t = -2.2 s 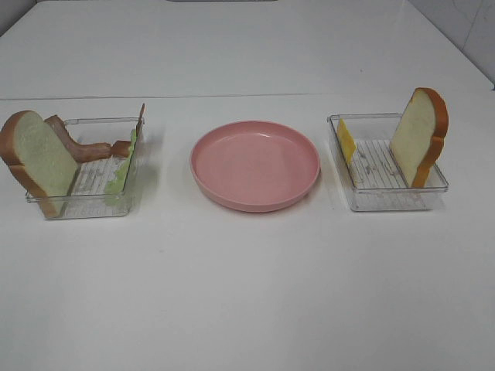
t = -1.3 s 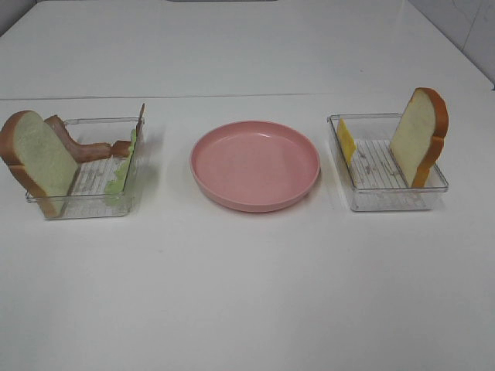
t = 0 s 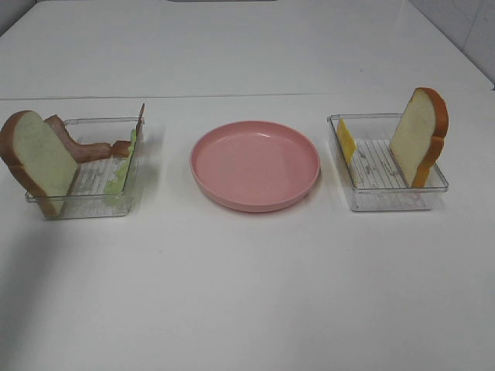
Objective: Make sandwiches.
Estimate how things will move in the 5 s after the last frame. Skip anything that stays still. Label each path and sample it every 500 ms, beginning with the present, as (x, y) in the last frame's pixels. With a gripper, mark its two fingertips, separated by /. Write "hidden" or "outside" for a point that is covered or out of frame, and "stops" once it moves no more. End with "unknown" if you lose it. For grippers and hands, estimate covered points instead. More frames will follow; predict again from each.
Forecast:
slice of white bread: (39, 162) (39, 162) (39, 162) (41, 163) (58, 115) (78, 55) (179, 67) (251, 102) (265, 141) (265, 152) (266, 155)
black robot gripper: outside (0, 138)/(22, 126) (0, 148)/(55, 138) (19, 146)/(48, 141) (38, 93)/(59, 89) (57, 27)/(78, 24) (160, 44)/(179, 38) (233, 83)/(250, 75) (247, 126)/(262, 117) (247, 138)/(262, 128) (249, 140)/(264, 130)

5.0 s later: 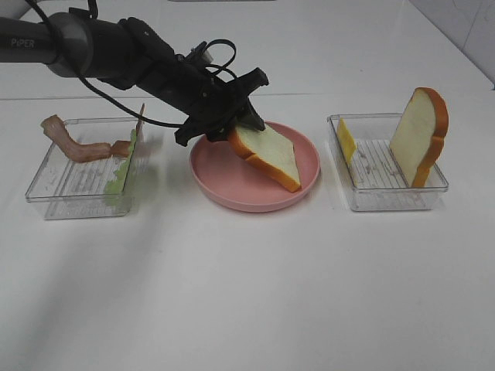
slice of white bread: (266, 155) (266, 153) (265, 152) (258, 160) (253, 166) stops
black robot gripper: (249, 140)/(264, 130) (238, 134)/(268, 126) (227, 129)/(271, 123) (205, 122)/(264, 123) (185, 91)/(255, 96) (172, 23)/(248, 29) (77, 45)/(157, 51) (72, 105)/(152, 109) (81, 142)/(158, 146) (87, 158)/(162, 160) (99, 159)/(160, 161)

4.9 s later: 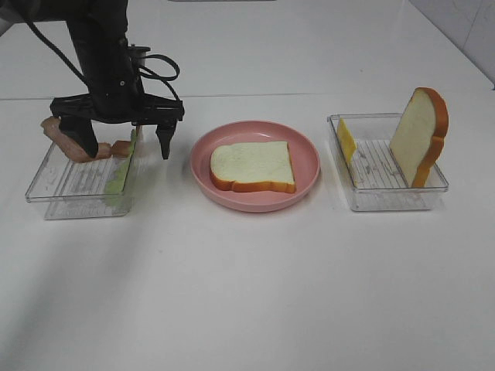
green lettuce leaf: (123, 170) (123, 170) (121, 172) (183, 138) (245, 105) (280, 95) (275, 118) (270, 142) (264, 157) stops
black robot gripper: (94, 158)/(166, 159) (121, 166)/(138, 168) (122, 163)/(130, 165) (180, 126)/(187, 128) (238, 89)/(245, 90) (270, 78)/(277, 78) (264, 106)/(270, 106) (258, 133)/(264, 133) (238, 148)/(270, 146) (218, 148)/(278, 144) (200, 121)/(264, 122)

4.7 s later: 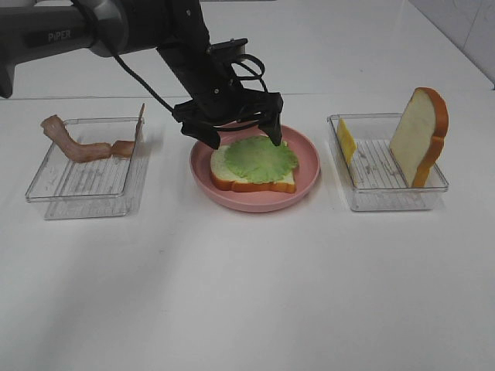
black robot gripper: (216, 148)/(277, 145) (189, 103)/(255, 107) (132, 59)/(205, 74) (86, 45)/(162, 57) (58, 54)/(135, 54) (25, 72)/(100, 65) (1, 98)/(73, 88) (9, 119)/(79, 107) (24, 136)/(89, 125) (34, 132)/(82, 124) (40, 131)/(74, 126)

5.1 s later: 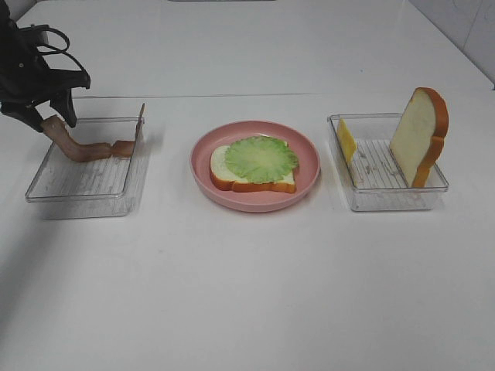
brown bacon strip: (74, 145) (75, 145) (69, 130) (63, 115) (98, 78) (161, 27) (253, 49) (295, 89) (299, 136) (282, 149) (262, 154)
black robot gripper: (41, 131)/(73, 127) (57, 138)/(63, 136) (53, 118)/(58, 116) (48, 98)/(53, 96) outside outside (271, 35)/(276, 34) (294, 67)/(300, 66) (298, 115)/(304, 114) (270, 133)/(276, 132) (240, 140)/(245, 140)

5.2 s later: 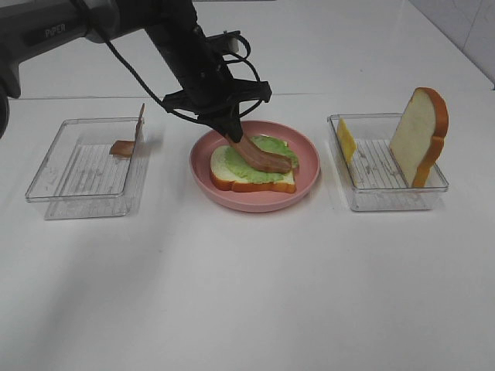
brown bacon strip: (131, 137) (131, 137) (131, 137) (131, 137) (131, 137) (131, 137) (131, 137) (131, 137) (131, 137) (131, 135) (134, 127)
black robot gripper: (234, 141)/(240, 141) (207, 141)/(265, 138) (200, 104)/(262, 103) (161, 45)/(231, 47) (113, 60)/(184, 63) (94, 91)/(164, 89) (91, 115)/(160, 111) (103, 128)/(163, 123) (121, 124)/(151, 121) (137, 117)/(141, 117) (139, 107)/(144, 107)

